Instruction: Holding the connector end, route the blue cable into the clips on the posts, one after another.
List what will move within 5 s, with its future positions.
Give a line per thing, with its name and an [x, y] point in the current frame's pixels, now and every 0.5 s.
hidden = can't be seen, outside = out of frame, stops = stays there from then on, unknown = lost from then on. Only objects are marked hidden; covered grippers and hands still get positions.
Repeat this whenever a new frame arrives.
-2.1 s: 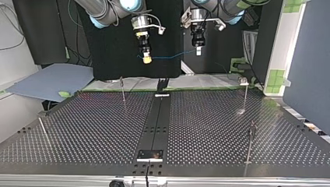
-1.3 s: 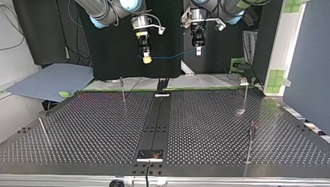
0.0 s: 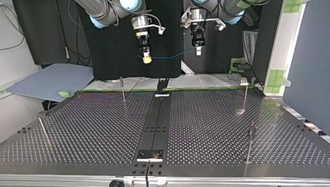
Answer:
blue cable: [183, 53] [183, 53] [183, 53] [183, 53] [183, 53] [184, 53] [186, 54] [192, 60] [196, 79] [204, 93] [211, 99]
robot's left gripper: [199, 54] [199, 54] [199, 54] [199, 54] [199, 54] [203, 55] [205, 54] [208, 56] [212, 70] [224, 81] [231, 85]
robot's right gripper: [148, 59] [148, 59] [148, 59] [148, 59] [148, 59] [148, 55] [147, 51] [148, 65] [152, 77] [158, 87] [171, 89]

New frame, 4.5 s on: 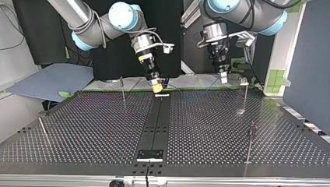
blue cable: [204, 93] [211, 99] [219, 104] [226, 106] [230, 106] [235, 105] [236, 109] [238, 114] [239, 116] [239, 117] [239, 119]
robot's left gripper: [224, 81] [231, 85] [242, 90] [254, 96] [265, 107] [265, 112] [266, 116] [271, 125] [271, 125] [272, 129] [272, 134]
robot's right gripper: [158, 87] [171, 89] [178, 89] [180, 88] [182, 96] [188, 99] [190, 106] [195, 109] [200, 114] [198, 115] [197, 118]

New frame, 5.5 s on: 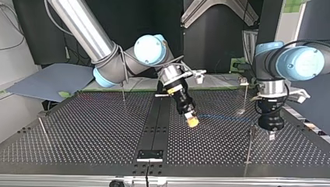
blue cable: [238, 120] [239, 128] [238, 129] [236, 129] [235, 130] [235, 131] [235, 131] [236, 133] stops
robot's left gripper: [272, 138] [274, 141] [274, 146] [274, 148] [274, 148] [274, 147] [272, 140] [267, 130] [260, 115] [255, 109] [256, 109]
robot's right gripper: [194, 120] [192, 123] [191, 127] [183, 132] [181, 135] [179, 135] [179, 135] [177, 135] stops

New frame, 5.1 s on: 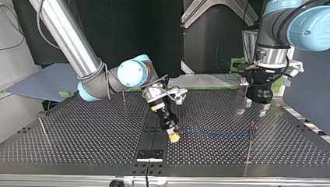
robot's left gripper: [256, 110] [262, 114] [258, 115] [258, 116] [258, 116] [255, 117] [245, 126] [231, 127] [230, 135] [227, 134] [229, 143]
robot's right gripper: [176, 135] [176, 134] [176, 134] [176, 134] [176, 134] [176, 133] [178, 132] [180, 133] stops

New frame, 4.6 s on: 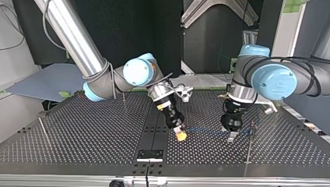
blue cable: [240, 133] [240, 134] [240, 134] [240, 135] [241, 136] [240, 137] [236, 131] [234, 128] [233, 126] [231, 124] [228, 122]
robot's left gripper: [228, 135] [229, 144] [229, 143] [231, 143] [232, 144] [230, 143] [216, 132] [207, 125] [204, 120] [197, 111] [190, 100]
robot's right gripper: [182, 133] [181, 133] [181, 133] [181, 134] [181, 133] [178, 133] [173, 131] [173, 121] [169, 115] [164, 108] [159, 100]

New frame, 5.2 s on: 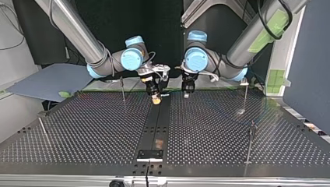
blue cable: [227, 121] [225, 119] [220, 116] [218, 113] [215, 111] [213, 109] [210, 107] [208, 106] [205, 105] [203, 105] [202, 104]
robot's left gripper: [186, 96] [185, 94] [178, 87] [175, 82] [172, 78] [167, 72] [161, 67] [152, 62] [148, 66] [147, 68] [144, 70]
robot's right gripper: [157, 98] [151, 90] [148, 82] [143, 72] [139, 67] [134, 67] [128, 63] [122, 64] [115, 64] [111, 67] [114, 68]

